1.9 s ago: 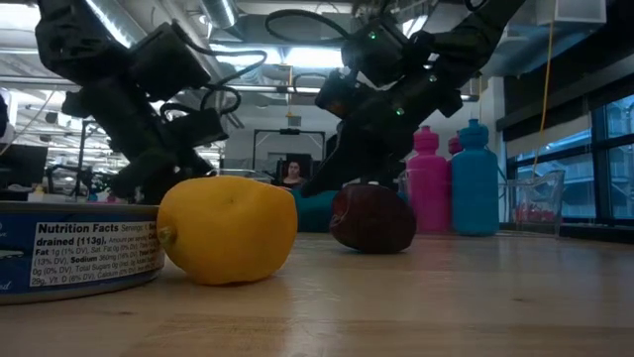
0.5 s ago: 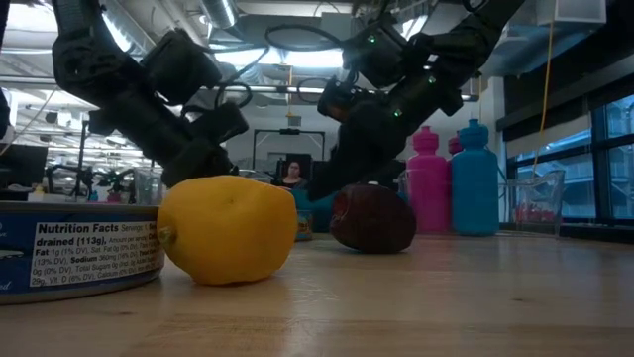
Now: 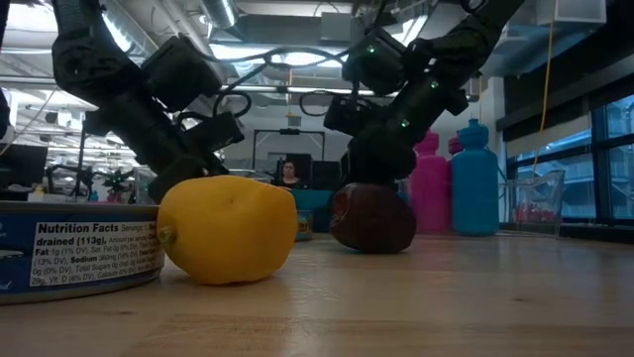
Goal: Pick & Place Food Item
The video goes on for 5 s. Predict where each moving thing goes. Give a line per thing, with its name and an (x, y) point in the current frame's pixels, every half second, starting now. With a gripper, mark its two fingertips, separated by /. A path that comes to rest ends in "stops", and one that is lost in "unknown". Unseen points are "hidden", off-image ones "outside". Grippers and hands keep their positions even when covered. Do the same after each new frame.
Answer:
small teal food can: (288, 226) (290, 226) (291, 226) (292, 226) (291, 226) (289, 226) (297, 224) (301, 222) (302, 220) (294, 193) (268, 146)
robot's left gripper: (251, 223)/(246, 232) (260, 214)/(259, 218) (262, 214)/(257, 218) (260, 217)/(264, 208) (255, 219)/(255, 222) (268, 231)/(269, 236) (287, 226)/(291, 231) (291, 221)/(296, 225) (290, 222)/(295, 225) (285, 200)/(289, 200) (262, 150)/(267, 146)
robot's right gripper: (327, 214)/(326, 213) (331, 232)/(329, 228) (326, 228)/(325, 224) (323, 226)/(323, 223) (322, 223)/(322, 223) (317, 219)/(317, 219) (319, 223)/(319, 223) (314, 237)/(314, 237) (314, 237)/(314, 237) (327, 210)/(326, 210) (337, 204)/(336, 204)

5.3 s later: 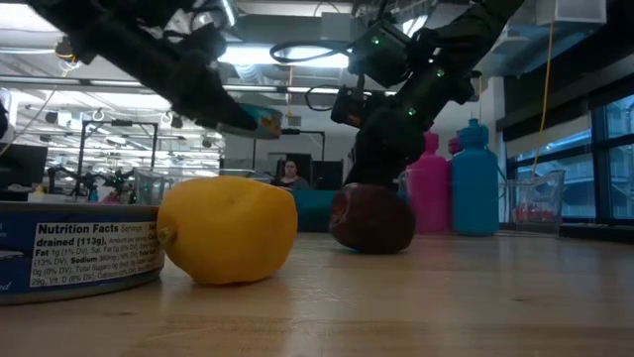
small teal food can: (252, 121) (226, 117) (208, 122) (203, 138) (202, 155) (183, 169) (179, 183) (179, 183) (183, 183) stops
robot's left gripper: (247, 131)/(253, 126) (216, 114)/(228, 104) (196, 128)/(219, 120) (187, 148)/(215, 139) (182, 161)/(212, 159) (164, 173)/(196, 174) (161, 186)/(193, 188) (160, 186)/(195, 188) (164, 186)/(199, 188) stops
robot's right gripper: (337, 205)/(337, 205) (322, 192)/(322, 192) (318, 188)/(319, 188) stops

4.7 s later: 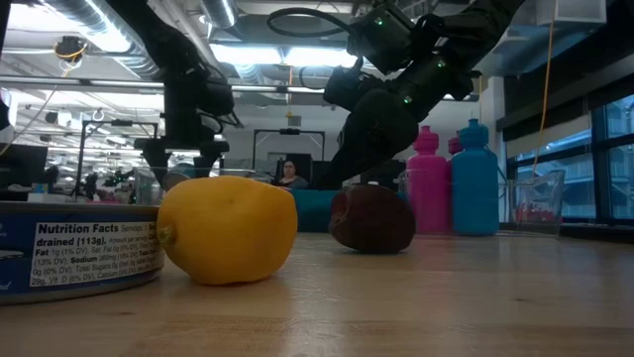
small teal food can: (181, 182) (186, 178) (216, 110) (230, 63) (240, 71) (249, 64) (251, 60) (253, 54) (263, 43) (274, 41) (279, 38)
robot's left gripper: (163, 185)/(198, 188) (171, 183)/(201, 182) (203, 123)/(222, 112) (225, 73)/(233, 66) (236, 71)/(239, 84) (246, 58)/(251, 77) (249, 54)/(254, 71) (246, 50)/(250, 72) (261, 35)/(264, 55) (277, 32)/(282, 56) (278, 27)/(283, 50)
robot's right gripper: (318, 187)/(318, 187) (317, 186)/(317, 186) (302, 169)/(302, 169) (290, 119)/(291, 122) (296, 30)/(294, 35) (286, 45)/(285, 49) (284, 55)/(284, 59) (295, 46)/(287, 74) (292, 29)/(280, 82) (290, 19)/(278, 64) (288, 33)/(282, 53)

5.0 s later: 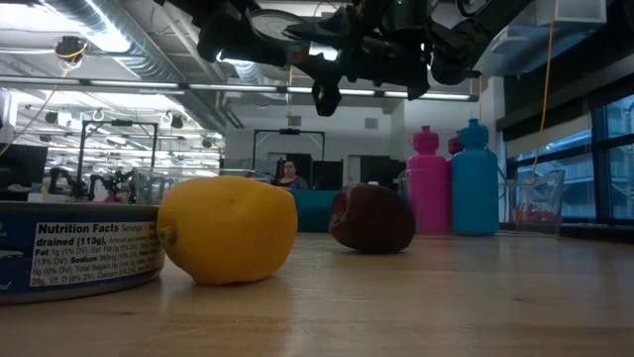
small teal food can: (279, 38) (280, 38) (278, 38) (288, 38) (293, 38) (293, 36) (293, 34) (293, 33) (292, 35) (266, 42) (238, 66)
robot's left gripper: (278, 27)/(283, 50) (279, 27)/(284, 49) (274, 29)/(280, 56) outside/(261, 9) outside (267, 32)/(283, 8) (289, 39)/(297, 2) (291, 40)/(297, 18) (292, 35)/(295, 26) (274, 42)/(276, 35) (224, 63)/(229, 61)
robot's right gripper: (288, 33)/(282, 53) (289, 32)/(283, 52) (289, 33)/(283, 53) (297, 42)/(290, 60) (303, 51)/(299, 66) (303, 39)/(297, 52) (301, 35)/(296, 48) (301, 35)/(296, 48) (303, 27)/(294, 52) (304, 30)/(296, 58) (338, 30)/(332, 57)

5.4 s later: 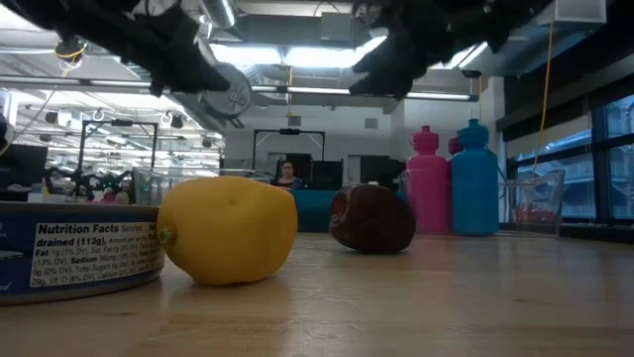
small teal food can: (224, 91) (212, 123) (200, 156) (203, 160) (200, 160) (197, 174) (199, 185) hidden hidden hidden hidden
robot's left gripper: (221, 90)/(226, 86) (205, 121)/(212, 115) (192, 154)/(201, 148) (195, 158)/(204, 151) (192, 157)/(202, 153) (183, 161)/(194, 160) (194, 179)/(204, 179) (195, 187)/(207, 188) (196, 190)/(209, 190) (197, 189)/(216, 189) (208, 163)/(227, 160)
robot's right gripper: (353, 68)/(350, 90) (364, 101)/(363, 125) (363, 89)/(360, 116) (364, 89)/(360, 117) (365, 91)/(361, 118) (365, 92)/(361, 119) (366, 96)/(362, 121) stops

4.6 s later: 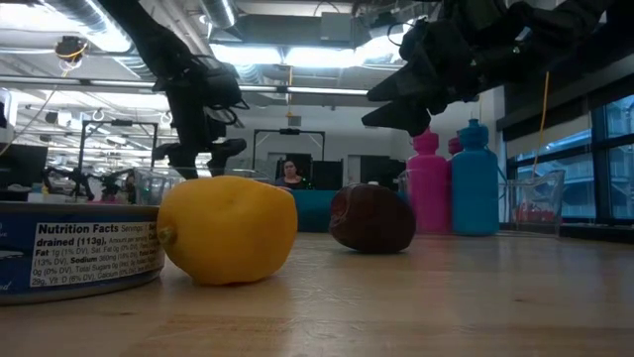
robot's left gripper: (197, 187)/(217, 187) (207, 162)/(226, 159) (216, 161)/(233, 155) (225, 139)/(241, 129) (249, 109)/(262, 97) (219, 7)/outside (189, 19)/outside (195, 29)/(178, 2) (205, 22)/outside (209, 37)/(190, 10) (216, 65)/(201, 40)
robot's right gripper: (367, 98)/(362, 122) (367, 99)/(363, 123) (367, 102)/(363, 124) (363, 103)/(362, 123) (360, 97)/(360, 118) (371, 30)/(369, 54) (407, 24)/(398, 52) (406, 84)/(395, 112) (365, 85)/(352, 117) (368, 94)/(352, 129) (389, 115)/(367, 140)

